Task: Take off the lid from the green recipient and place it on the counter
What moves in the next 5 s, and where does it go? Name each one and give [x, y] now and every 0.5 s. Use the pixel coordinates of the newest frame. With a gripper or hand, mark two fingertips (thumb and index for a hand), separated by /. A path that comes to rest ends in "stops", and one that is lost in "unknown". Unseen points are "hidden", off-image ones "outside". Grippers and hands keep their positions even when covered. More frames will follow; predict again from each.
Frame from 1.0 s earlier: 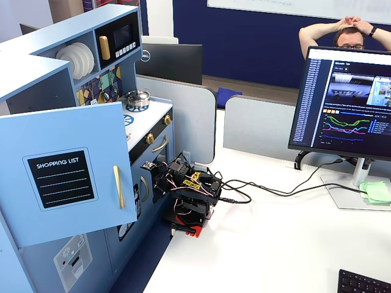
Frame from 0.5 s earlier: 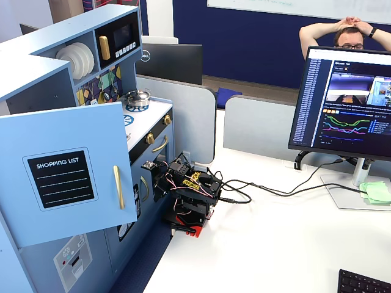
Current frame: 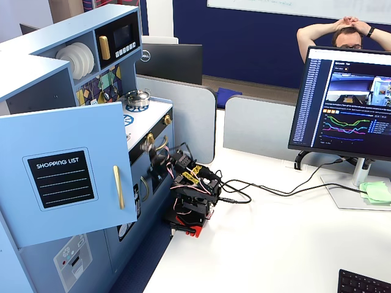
black gripper: [154, 190]/[153, 187] [120, 140]/[123, 129] [117, 136]/[119, 125] [113, 132]/[115, 120] [110, 129]/[111, 117] [109, 128]/[111, 120] [112, 127]/[114, 122] [118, 123]/[120, 119] [124, 119]/[127, 116] [129, 124]/[131, 121] [128, 126]/[136, 121]
hand on the left: [351, 26]/[357, 19] [349, 26]/[356, 19] [347, 25]/[353, 19] [345, 25]/[351, 19] stops
operator's hand: outside outside outside outside outside outside outside outside [383, 201]/[373, 226] [378, 209]/[371, 236] outside

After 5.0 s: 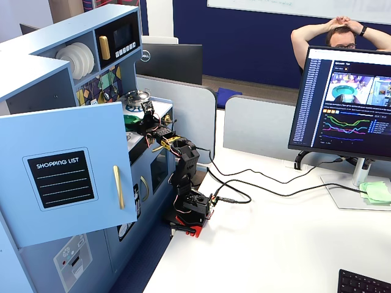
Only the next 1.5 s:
black gripper: [128, 126]/[136, 121] [140, 134]/[149, 128] [154, 192]/[153, 189] [155, 204]/[154, 201]

